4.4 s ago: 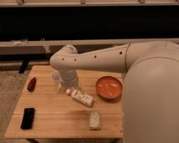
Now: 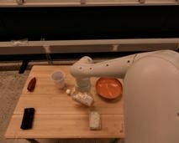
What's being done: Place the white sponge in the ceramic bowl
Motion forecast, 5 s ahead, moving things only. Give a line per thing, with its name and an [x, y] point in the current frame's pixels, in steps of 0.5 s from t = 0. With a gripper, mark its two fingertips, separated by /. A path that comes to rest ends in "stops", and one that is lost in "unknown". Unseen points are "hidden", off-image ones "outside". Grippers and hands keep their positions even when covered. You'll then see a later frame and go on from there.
white sponge: [95, 120] [95, 120] [95, 120] [95, 120] [95, 120] [95, 120] [95, 120] [95, 120] [96, 119] [96, 114] [92, 107]
robot's right gripper: [72, 95]/[91, 95] [73, 96]/[92, 97] [77, 103]/[96, 103] [81, 111]/[101, 111] [83, 116]/[103, 116] [85, 116]/[104, 116] [85, 116]/[104, 116] [90, 115]/[98, 115] [94, 113]/[95, 113] [93, 109]/[94, 109] [89, 102]/[91, 102]

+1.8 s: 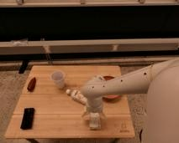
white sponge: [95, 120] [95, 120] [95, 120] [95, 120] [96, 120] [96, 116] [94, 110] [91, 103] [94, 95] [97, 93] [99, 91]
robot's right gripper: [83, 114]/[103, 114] [85, 116]/[104, 117] [85, 116]/[104, 116] [88, 115]/[101, 116] [93, 114]/[95, 114] [94, 111]/[95, 111] [90, 104]/[91, 104] [86, 97]/[87, 97] [92, 91]/[93, 91] [96, 89]/[97, 89] [96, 85]/[104, 86]

